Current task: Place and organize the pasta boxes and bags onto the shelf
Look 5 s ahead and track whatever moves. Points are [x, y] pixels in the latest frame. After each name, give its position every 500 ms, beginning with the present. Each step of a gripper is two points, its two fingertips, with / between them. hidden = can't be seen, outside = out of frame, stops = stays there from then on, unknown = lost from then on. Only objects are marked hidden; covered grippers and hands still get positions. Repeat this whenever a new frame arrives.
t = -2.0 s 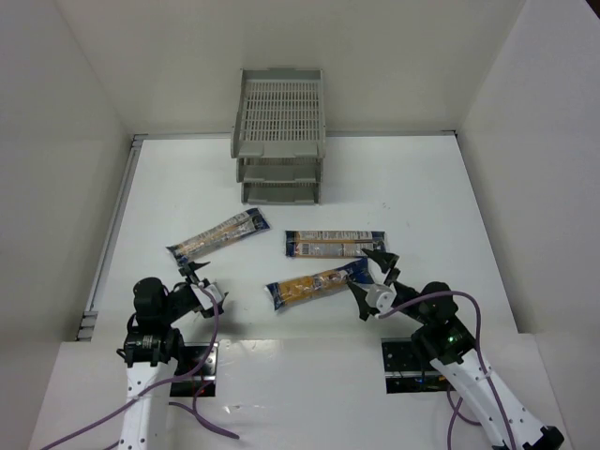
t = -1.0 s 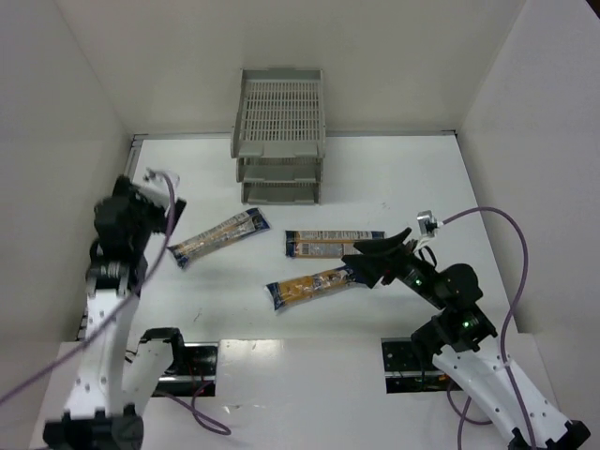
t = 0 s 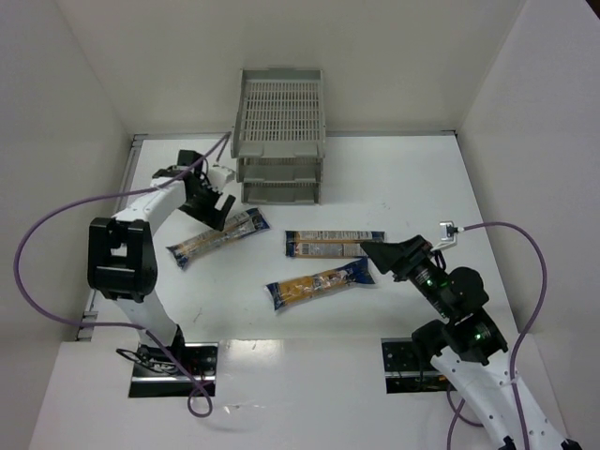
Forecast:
spaghetti bag with printed label: [218, 238] [218, 238] [218, 234] [217, 253] [226, 241] [232, 252] [234, 254] [237, 255] [243, 252] [255, 173] [280, 97]
robot's left gripper: [198, 216]/[222, 229] [198, 229]/[219, 247] [209, 231]/[216, 239] [210, 252]/[217, 260] [224, 219]/[228, 224] [216, 230]/[236, 253] [227, 243]/[244, 264] [236, 246]/[241, 253] [244, 248]/[250, 254] [255, 181]/[262, 189] [277, 93]/[287, 95]
robot's right gripper: [363, 242]/[374, 246] [359, 257]/[366, 267] [355, 262]/[359, 275] [354, 268]/[353, 268] [354, 265]/[354, 269] [354, 265]/[356, 271] [354, 264]/[357, 272] [357, 260]/[360, 268] [360, 256]/[363, 265] [360, 252]/[367, 260] [346, 233]/[365, 243]

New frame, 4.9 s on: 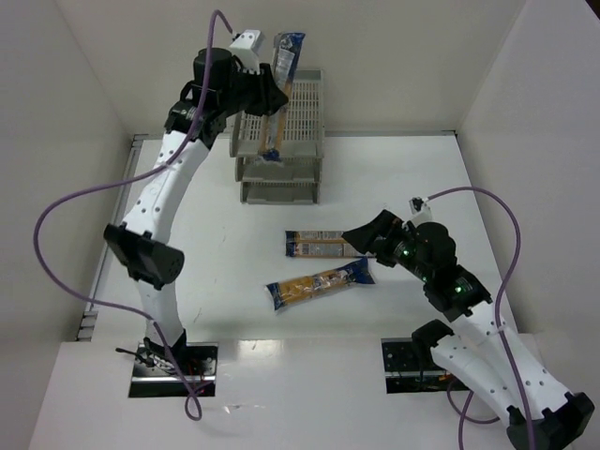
spaghetti bag with printed label: [280, 98] [280, 91] [284, 112] stops
yellow and blue spaghetti bag: [320, 283] [320, 283] [320, 283] [320, 283] [315, 279] [293, 288] [278, 296] [279, 299] [292, 272] [303, 254] [300, 225]
robot's left gripper: [276, 95]/[286, 97] [274, 89]/[289, 88] [251, 62]/[282, 58] [166, 152]/[205, 157] [163, 199]/[198, 199] [168, 202]/[202, 203] [170, 203]/[204, 203] stops
robot's right gripper: [345, 234]/[364, 243] [348, 232]/[369, 243] [329, 230]/[357, 231] [299, 293]/[316, 266] [315, 293]/[323, 262] [277, 288]/[282, 273] [272, 314]/[289, 288] [274, 305]/[283, 296] [286, 271]/[297, 267] [302, 266]/[313, 264] [285, 217]/[297, 216]

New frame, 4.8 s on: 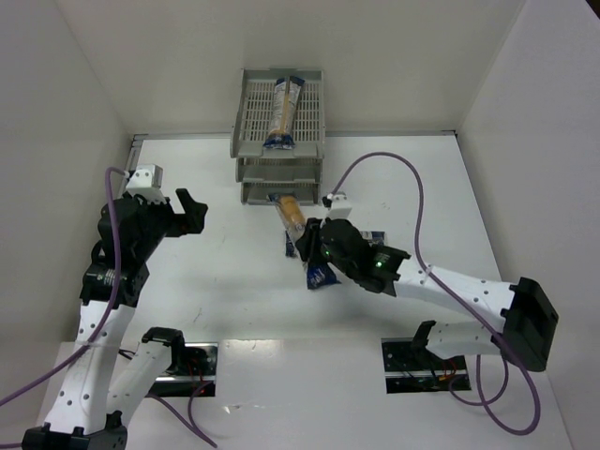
yellow and blue spaghetti bag: [303, 240] [294, 200] [287, 171] [283, 161] [282, 160] [282, 160] [285, 144] [288, 126] stops
spaghetti bag with printed label: [336, 244] [336, 244] [336, 244] [336, 244] [336, 244] [336, 244] [336, 244] [336, 244] [336, 244] [334, 247] [308, 264]
robot's right gripper: [296, 242]/[308, 241] [290, 202]/[302, 202] [277, 176]/[288, 178] [269, 164]/[289, 169] [267, 163]/[290, 168] [278, 222]/[278, 222] [266, 205]/[267, 205] [267, 169]/[269, 169] [267, 205]/[293, 191] [308, 244]/[332, 229] [293, 242]/[293, 242]

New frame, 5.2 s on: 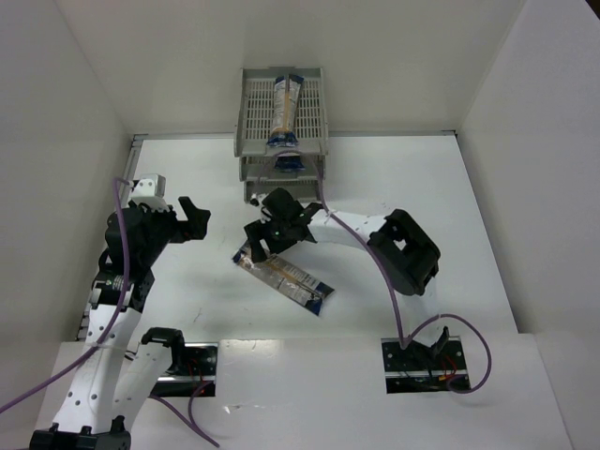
spaghetti bag with printed label: [283, 278] [281, 278] [278, 279] [273, 279] [287, 256] [289, 221] [282, 201] [282, 201] [283, 187] [284, 172] [286, 166]
robot's right gripper: [254, 259]/[274, 249] [276, 283]/[299, 265] [272, 295]/[294, 274] [268, 284]/[274, 279] [281, 263]/[287, 261] [281, 220]/[288, 220] [270, 201]/[290, 201] [284, 248]/[284, 248] [275, 235]/[275, 235] [284, 215]/[284, 215] [289, 202]/[289, 202]

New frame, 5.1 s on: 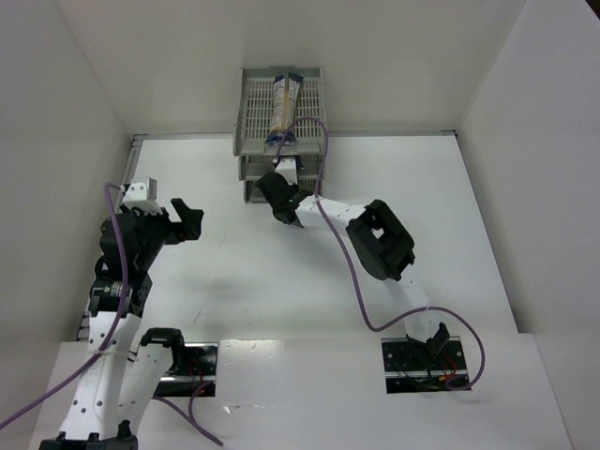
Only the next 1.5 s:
robot's right gripper: [290, 201]/[290, 201] [295, 216]/[304, 214] [311, 220]/[342, 220] [383, 214]/[406, 231]

